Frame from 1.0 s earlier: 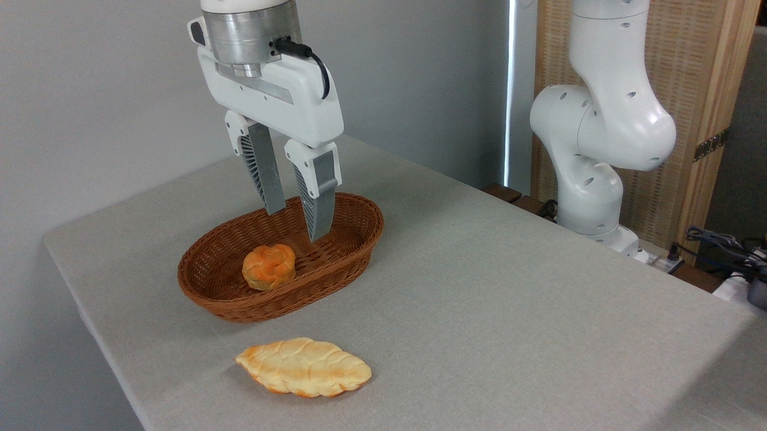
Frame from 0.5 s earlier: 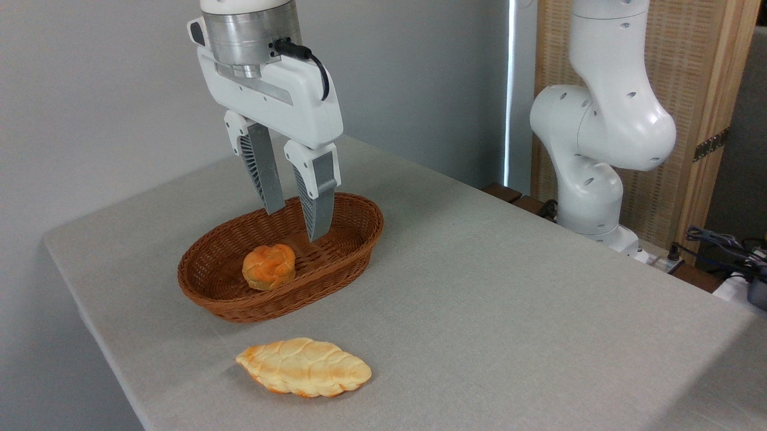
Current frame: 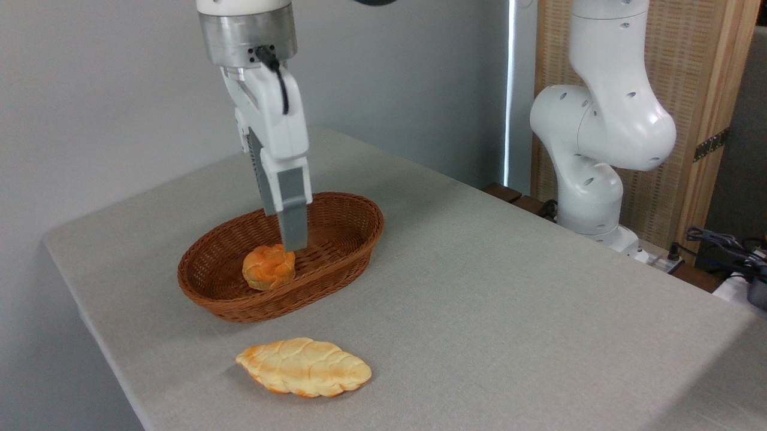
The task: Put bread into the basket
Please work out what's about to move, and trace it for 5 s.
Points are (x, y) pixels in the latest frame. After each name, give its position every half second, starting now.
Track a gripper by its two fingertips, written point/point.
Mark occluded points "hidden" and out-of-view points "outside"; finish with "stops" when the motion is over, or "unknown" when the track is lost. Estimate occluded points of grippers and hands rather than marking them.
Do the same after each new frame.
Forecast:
long pale leaf-shaped bread: (304, 366) (304, 366) (304, 366) (304, 366) (296, 364) (287, 361) (281, 351) (284, 310) (290, 271) (303, 236) (313, 222)
robot gripper: (272, 214)/(296, 249) (300, 263)/(312, 301) (328, 312)/(327, 354) (356, 360)/(343, 406) (335, 356)/(326, 396) (315, 352)/(309, 386) (299, 340)/(297, 369) (301, 297)/(302, 322) (304, 257)/(309, 278) (309, 224)/(320, 241) (302, 202)/(321, 218)

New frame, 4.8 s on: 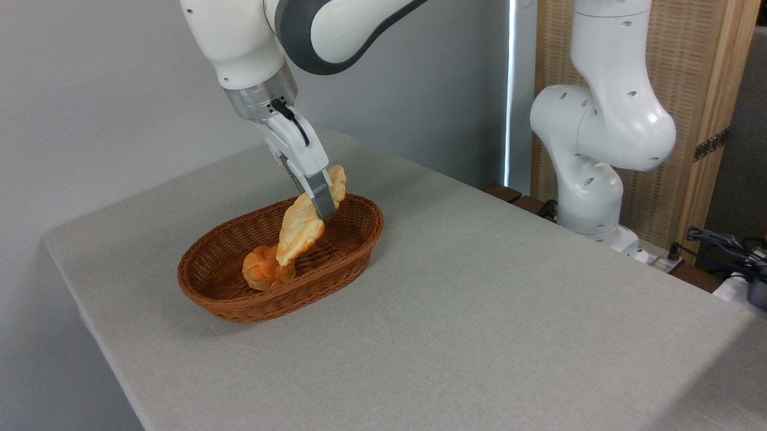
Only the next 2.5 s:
long pale leaf-shaped bread: (310, 215) (316, 231) (321, 247) stops
robot gripper: (312, 205)/(327, 218) (287, 197)/(311, 218) (263, 189)/(296, 219) (260, 191)/(297, 220) (263, 194)/(302, 221) (265, 196)/(306, 221)

